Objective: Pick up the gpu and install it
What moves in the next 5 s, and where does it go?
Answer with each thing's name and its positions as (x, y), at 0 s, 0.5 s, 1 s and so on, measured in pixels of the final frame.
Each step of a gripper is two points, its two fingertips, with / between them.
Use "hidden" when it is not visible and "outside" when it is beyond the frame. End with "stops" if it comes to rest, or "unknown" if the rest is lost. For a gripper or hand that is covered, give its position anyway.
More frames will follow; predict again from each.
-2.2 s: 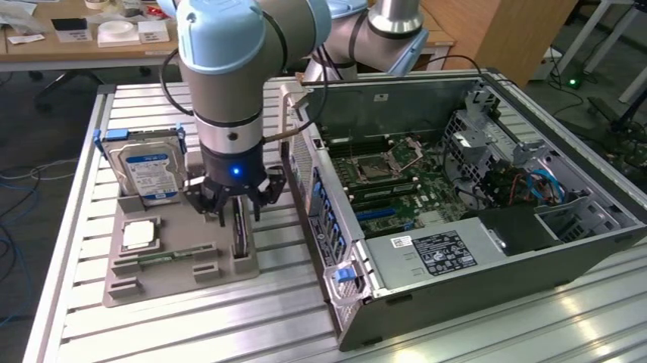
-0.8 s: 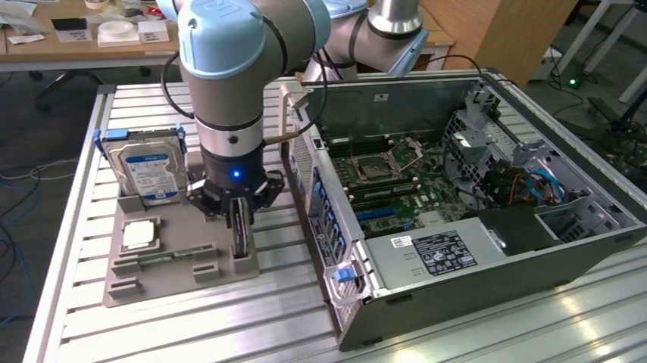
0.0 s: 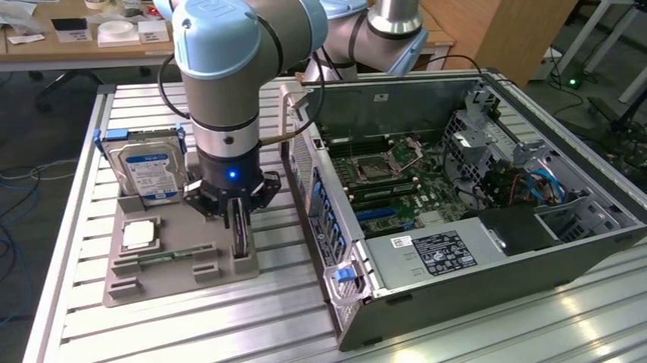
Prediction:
graphics card: (240, 228) (239, 228) (239, 228) (239, 228) (239, 228) (239, 228) (239, 228) (238, 221) (237, 213) (235, 205) (234, 197)
black two-finger gripper: (227, 227)/(249, 224) (228, 227)/(248, 224) (229, 227)/(247, 224) (229, 228)/(246, 225) (229, 228)/(246, 225) (229, 228)/(246, 225) (229, 228)/(246, 225) (229, 222)/(245, 219) (227, 214)/(244, 211) (226, 206)/(243, 203) (225, 198)/(243, 195)

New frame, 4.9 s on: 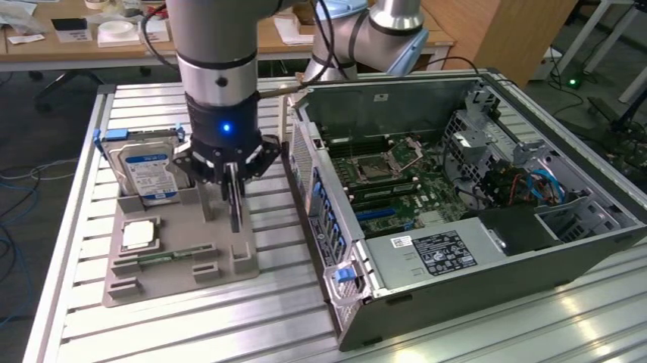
graphics card: (235, 199) (233, 187) (231, 175) (230, 161) (228, 146) (226, 130) (224, 117) (222, 107) (235, 106) (247, 106) (265, 105)
black two-finger gripper: (225, 200)/(243, 197) (223, 189)/(242, 186) (221, 178)/(241, 175) (219, 165)/(240, 162) (217, 152)/(239, 149) (214, 138)/(237, 136) (213, 126)/(236, 124) (211, 117)/(235, 115) (223, 116)/(246, 114) (235, 115)/(257, 113) (252, 114)/(273, 112)

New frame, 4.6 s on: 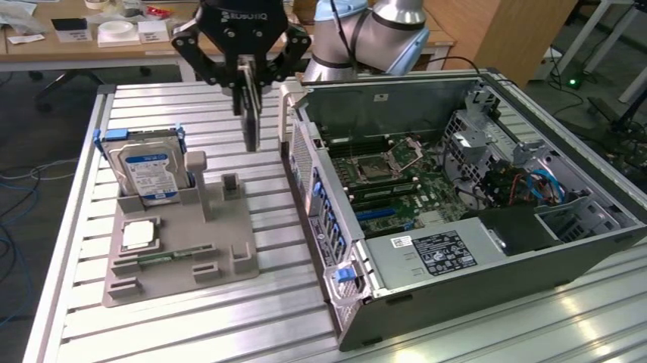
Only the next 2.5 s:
graphics card: (250, 106) (268, 105) (287, 104) (305, 104) (322, 105) (339, 106)
black two-finger gripper: (238, 115)/(259, 113) (255, 114)/(276, 111) (273, 113)/(294, 110) (290, 112)/(312, 109) (307, 111)/(328, 109) (323, 110)/(344, 108)

